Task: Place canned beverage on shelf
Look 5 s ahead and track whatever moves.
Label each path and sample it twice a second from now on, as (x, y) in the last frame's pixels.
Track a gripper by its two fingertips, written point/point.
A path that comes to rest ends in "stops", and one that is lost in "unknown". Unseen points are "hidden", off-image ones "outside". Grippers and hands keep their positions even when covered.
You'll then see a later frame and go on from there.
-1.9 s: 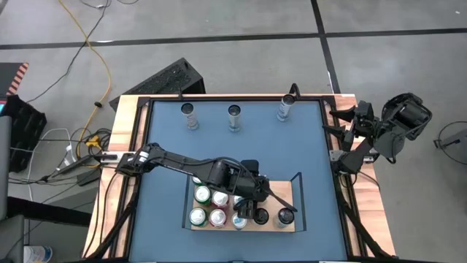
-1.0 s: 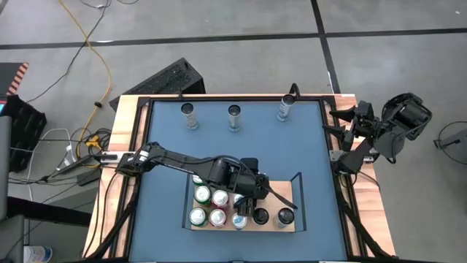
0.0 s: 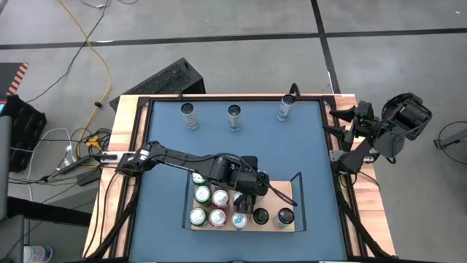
robot's left gripper: (258, 180)/(257, 195) (257, 181)/(256, 195) (258, 182)/(257, 196) (259, 184)/(257, 199) (259, 184)/(257, 200) (258, 182)/(255, 200) (257, 179)/(255, 197) (257, 173)/(255, 192) (253, 148)/(255, 168) (245, 136)/(248, 156) (221, 115)/(229, 136)
robot's right gripper: (323, 125)/(329, 113) (323, 125)/(329, 113) (323, 126)/(329, 113) (323, 126)/(329, 113) (323, 126)/(329, 113) (323, 126)/(329, 114) (323, 126)/(329, 114) (323, 126)/(329, 114) (321, 128)/(328, 116) (313, 139)/(319, 125) (281, 163)/(286, 146)

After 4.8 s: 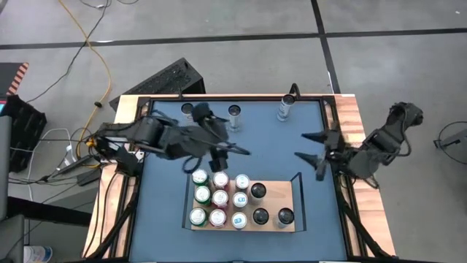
robot's left gripper: (230, 121)/(237, 142) (218, 112)/(226, 134) (209, 111)/(218, 133) (201, 109)/(210, 130) stops
robot's right gripper: (296, 152)/(301, 136) (266, 179)/(270, 162) (262, 181)/(266, 163) (254, 187)/(257, 169) (256, 198)/(259, 180) (255, 196)/(257, 179) (255, 199)/(257, 182) (254, 200)/(255, 182) (257, 201)/(258, 183) (259, 198)/(260, 180) (264, 199)/(264, 180)

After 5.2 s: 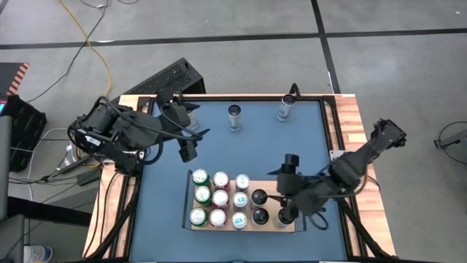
robot's left gripper: (202, 105)/(211, 127) (207, 103)/(215, 127) (204, 101)/(210, 127) (188, 91)/(194, 116) (187, 74)/(195, 95) (205, 93)/(202, 110) (254, 126)/(251, 146) (257, 125)/(266, 149) (234, 125)/(247, 141) (203, 101)/(216, 117) (254, 148)/(254, 176)
robot's right gripper: (269, 196)/(269, 176) (289, 195)/(291, 171) (308, 208)/(308, 181) (351, 170)/(354, 142) (361, 125)/(362, 99) (352, 133)/(343, 113) (341, 165)/(336, 145) (376, 194)/(358, 167) (370, 132)/(353, 115) (357, 128)/(345, 111) (355, 128)/(344, 112)

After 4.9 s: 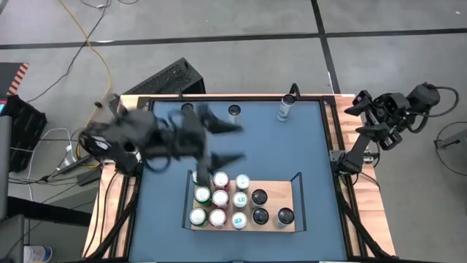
robot's left gripper: (241, 127)/(244, 152) (286, 178)/(288, 203) (269, 187)/(266, 204) (211, 133)/(216, 144) (186, 111)/(194, 119) (174, 99)/(187, 108) (181, 93)/(191, 103) (179, 94)/(188, 103) (181, 98)/(190, 107) (187, 105)/(196, 113) (187, 104)/(194, 111)
robot's right gripper: (356, 127)/(345, 111) (353, 132)/(342, 116) (352, 134)/(340, 118) (351, 134)/(340, 118) (350, 132)/(340, 117) (347, 129)/(338, 114) (344, 123)/(337, 108) (340, 115)/(336, 102) stops

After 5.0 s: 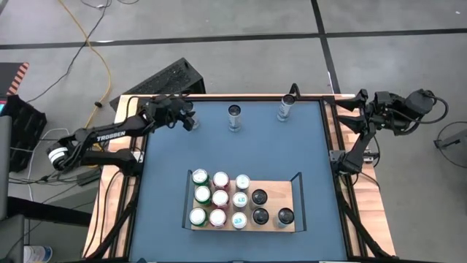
slim silver can with black top: (190, 116) (206, 106) (227, 120) (266, 153) (263, 164) (262, 171) stops
robot's left gripper: (187, 104)/(194, 111) (201, 94)/(208, 102) (221, 105)/(227, 116) (267, 139)/(270, 154) (266, 154)/(268, 168) (267, 161)/(271, 175) (263, 164)/(266, 177) (262, 164)/(266, 178) (262, 163)/(266, 177) (265, 161)/(269, 174) (263, 159)/(267, 172)
robot's right gripper: (337, 115)/(335, 102) (337, 115)/(335, 102) (336, 114)/(335, 101) (336, 114)/(334, 103) (336, 120)/(333, 108) (334, 123)/(331, 111) stops

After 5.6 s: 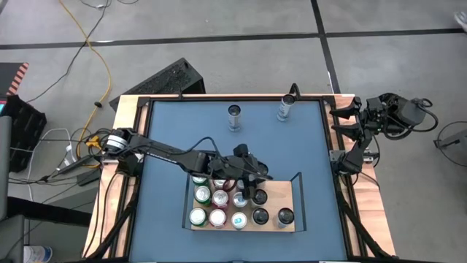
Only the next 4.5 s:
robot's left gripper: (263, 164)/(266, 179) (264, 162)/(267, 179) (261, 155)/(265, 172) (228, 111)/(238, 128) (216, 103)/(225, 119) (216, 105)/(225, 120) (217, 110)/(225, 126) stops
robot's right gripper: (333, 126)/(330, 113) (333, 126)/(330, 113) (333, 125)/(330, 112) (310, 149)/(314, 132) (279, 170)/(279, 153) (264, 184)/(262, 167) (261, 186)/(259, 170) (263, 188)/(259, 172) (260, 186)/(257, 169) (267, 174)/(266, 158)

